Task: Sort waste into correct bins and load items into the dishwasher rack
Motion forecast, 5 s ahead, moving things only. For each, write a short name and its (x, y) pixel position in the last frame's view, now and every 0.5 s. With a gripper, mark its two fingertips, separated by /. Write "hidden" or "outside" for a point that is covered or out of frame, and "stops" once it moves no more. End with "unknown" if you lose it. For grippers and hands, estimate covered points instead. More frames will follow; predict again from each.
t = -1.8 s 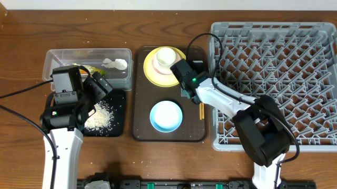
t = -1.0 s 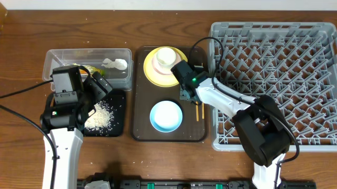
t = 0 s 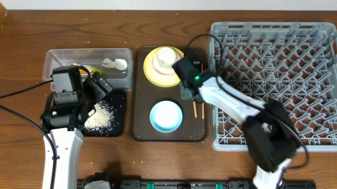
wooden chopstick: (192, 89) (214, 64) (238, 66) (238, 67) (237, 68) (236, 72) (235, 76) (234, 88) stops
robot's right gripper: (193, 89)/(193, 89) (218, 67)/(218, 67) (240, 69)/(240, 69) (240, 70)/(240, 70) (238, 70)/(238, 70) (236, 75)/(236, 75) (235, 78)/(236, 78) (234, 79)/(236, 79) (212, 70)/(216, 70) (205, 74)/(205, 74) (202, 74)/(203, 74)

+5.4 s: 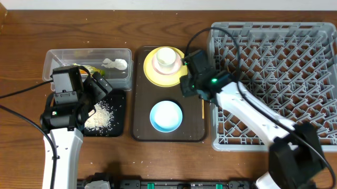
wooden chopstick: (203, 91) (203, 91) (203, 91) (203, 91) (203, 91) (202, 91) (196, 92) (190, 94) (190, 94) (191, 93) (208, 73)
robot's right gripper: (184, 84)/(191, 82) (187, 85)/(200, 83) (189, 90)/(201, 89) (190, 89)/(202, 89) (190, 88)/(202, 88) (192, 89)/(204, 89) (188, 92)/(198, 92) (189, 93)/(194, 93) (191, 93)/(193, 93) (192, 92)/(192, 92) (208, 70)/(208, 70)

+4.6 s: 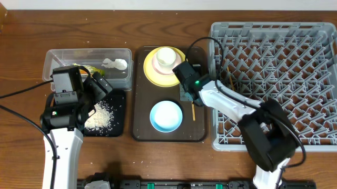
wooden chopstick: (191, 92) (212, 68) (232, 72) (239, 73) (239, 69) (239, 69) (237, 72) (237, 76) (237, 78) stops
robot's right gripper: (193, 90)/(193, 90) (215, 68)/(215, 68) (239, 74)/(239, 74) (240, 74)/(240, 74) (241, 66)/(241, 66) (239, 69)/(239, 69) (238, 72)/(238, 72) (238, 76)/(238, 76) (237, 77)/(237, 77) (234, 79)/(234, 79) (231, 79)/(236, 79)

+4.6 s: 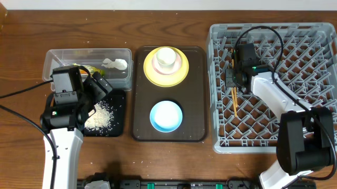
robot's right gripper: (234, 79)/(234, 79) (231, 79)/(236, 79) (224, 57)/(229, 57) (175, 76)/(179, 75) (151, 114)/(155, 110) (156, 127)/(160, 122) (156, 129)/(161, 122) (159, 131)/(162, 126) stops

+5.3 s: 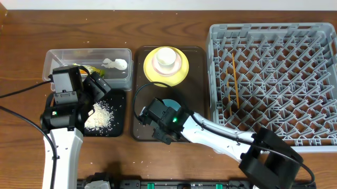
light blue bowl: (167, 114) hidden hidden (211, 32) (217, 37) (225, 44) (226, 52) (225, 54) (225, 54) hidden hidden
robot's right gripper: (161, 129)/(161, 128) (159, 125)/(159, 125) (169, 56)/(169, 56) (219, 25)/(219, 25) (222, 33)/(222, 33) (234, 41)/(234, 41) (237, 44)/(238, 47) (249, 47)/(254, 49) (219, 45)/(222, 44) (167, 58)/(172, 54) (157, 85)/(161, 81)

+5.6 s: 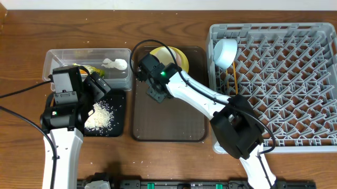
yellow plate: (166, 67) (169, 70) (172, 77) (176, 91) (178, 96) stops
small pink dish: (166, 62) (169, 66) (172, 73) (177, 87) (179, 92) stops
white cup: (166, 57) (169, 61) (170, 62) hidden (180, 88) stops
robot's right gripper: (158, 91)/(162, 86) (162, 91)/(166, 86) (171, 103)/(173, 101) (162, 118)/(167, 112) (160, 94)/(164, 91) (169, 89)/(174, 86) (171, 92)/(175, 90) (170, 91)/(173, 89) (172, 91)/(174, 90) (173, 92)/(175, 91) (175, 93)/(175, 93)

